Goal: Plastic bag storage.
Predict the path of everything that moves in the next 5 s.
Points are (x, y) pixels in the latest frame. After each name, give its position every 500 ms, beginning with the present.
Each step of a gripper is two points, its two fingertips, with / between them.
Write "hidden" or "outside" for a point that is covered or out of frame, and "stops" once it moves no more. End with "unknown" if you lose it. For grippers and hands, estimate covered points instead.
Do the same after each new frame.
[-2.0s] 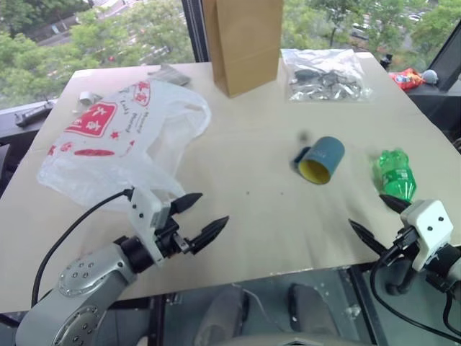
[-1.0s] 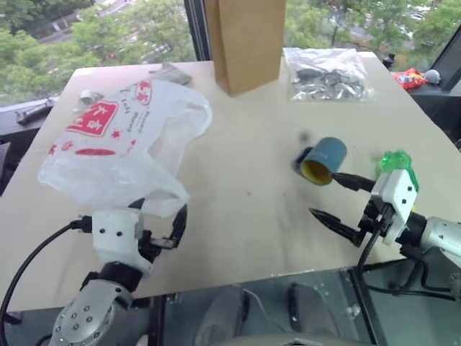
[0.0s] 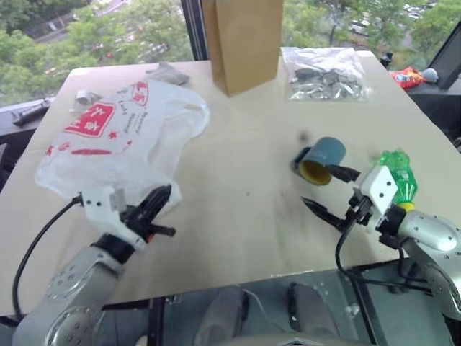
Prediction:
white plastic bag with red print: (122, 142) (122, 149) (117, 150) (119, 150) (112, 150) (114, 150) (115, 151) (115, 152) (121, 150) (148, 144) (162, 141)
left gripper: (167, 185)/(171, 185) (138, 230)/(162, 237) (143, 154)/(176, 156) (121, 153)/(145, 157) (128, 146)/(147, 153) (131, 136)/(167, 145) (120, 146)/(143, 155) (122, 143)/(130, 147) (135, 126)/(142, 128) (186, 107)/(190, 110) (181, 95)/(184, 98)
right gripper: (300, 197)/(325, 167) (292, 197)/(308, 164) (286, 219)/(297, 174) (290, 211)/(303, 165) (287, 210)/(300, 164) (287, 212)/(302, 166) (287, 209)/(301, 163) (288, 209)/(304, 166) (290, 210)/(307, 167) (295, 205)/(314, 167) (320, 177)/(339, 147)

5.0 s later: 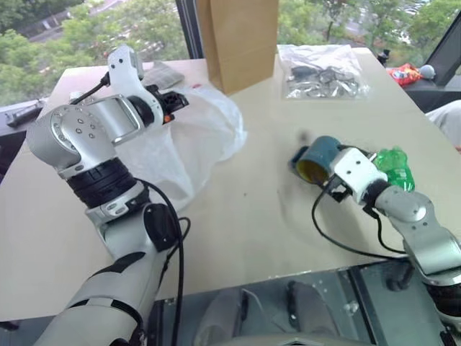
white plastic bag with red print: (162, 141) (162, 141) (161, 142) (158, 145) (165, 147) (180, 144) (189, 152) (191, 155) (193, 154) (192, 150) (191, 145)
blue mug with yellow interior: (318, 159) (323, 154) (285, 154) (200, 146) (196, 145) hidden hidden hidden hidden hidden (208, 138)
green plastic bottle with yellow cap: (395, 176) (393, 175) (390, 174) (386, 173) (380, 170) (386, 172) hidden (390, 174) (395, 176) (399, 177) (404, 178)
left gripper: (181, 95)/(184, 98) (179, 99)/(183, 102) (180, 98)/(184, 101) (188, 97)/(192, 99) (207, 100)/(211, 103) (232, 103)/(236, 107) (224, 112)/(228, 115) (215, 159)/(237, 169) (205, 156)/(220, 180) (205, 136)/(217, 151) (204, 111)/(212, 117)
right gripper: (320, 177)/(339, 147) (328, 170)/(341, 154) (303, 152)/(308, 146) (219, 137)/(223, 132) (201, 136)/(206, 130) (237, 131)/(255, 110) (279, 146)/(303, 118) (308, 205)/(331, 169) (333, 206)/(361, 173) (355, 193)/(378, 167) (380, 179)/(396, 160)

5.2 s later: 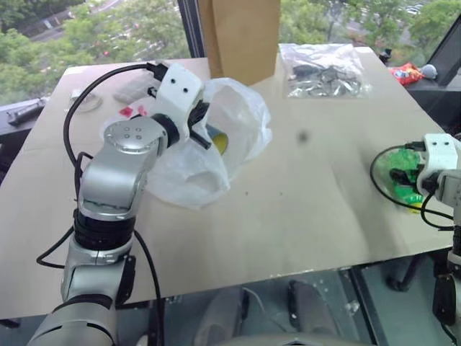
white plastic bag with red print: (191, 143) (182, 140) (176, 140) (174, 146) (171, 152) (171, 157) (171, 159) (171, 153) (177, 135) (215, 83) (243, 114)
blue mug with yellow interior: (208, 138) (201, 139) (197, 138) (194, 135) (192, 132) hidden hidden hidden (192, 133) hidden hidden
green plastic bottle with yellow cap: (406, 178) (319, 164) (246, 157) (223, 165) (200, 174) (199, 180) (198, 183) (199, 183) (205, 176) (228, 145) hidden
left gripper: (204, 101)/(210, 104) (191, 93)/(196, 96) (184, 91)/(188, 94) (189, 97)/(193, 100) (194, 102)/(197, 105) (189, 144)/(201, 152) (179, 202)/(199, 217) (185, 191)/(200, 200) (169, 133)/(173, 134) (94, 0)/(100, 0) (138, 66)/(143, 66)
right gripper: (390, 173)/(403, 157) (304, 163)/(319, 149) (229, 153)/(246, 138) (198, 146)/(218, 128) (168, 140)/(189, 119) (201, 152)/(213, 134) (237, 141)/(245, 136) (252, 131)/(256, 129) (270, 99)/(273, 97) (321, 4)/(325, 1) (329, 89)/(334, 86)

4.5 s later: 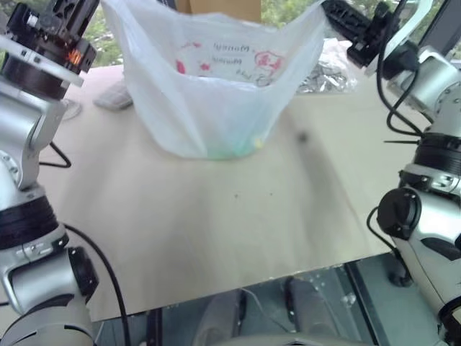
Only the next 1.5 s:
white plastic bag with red print: (215, 83) (243, 114) (271, 145) (285, 157)
left gripper: (94, 0)/(100, 0) (138, 66)/(143, 66) (181, 132)/(186, 133) (197, 169)/(208, 172)
right gripper: (321, 4)/(325, 1) (329, 89)/(334, 86) (337, 174)/(343, 171) (341, 206)/(355, 198)

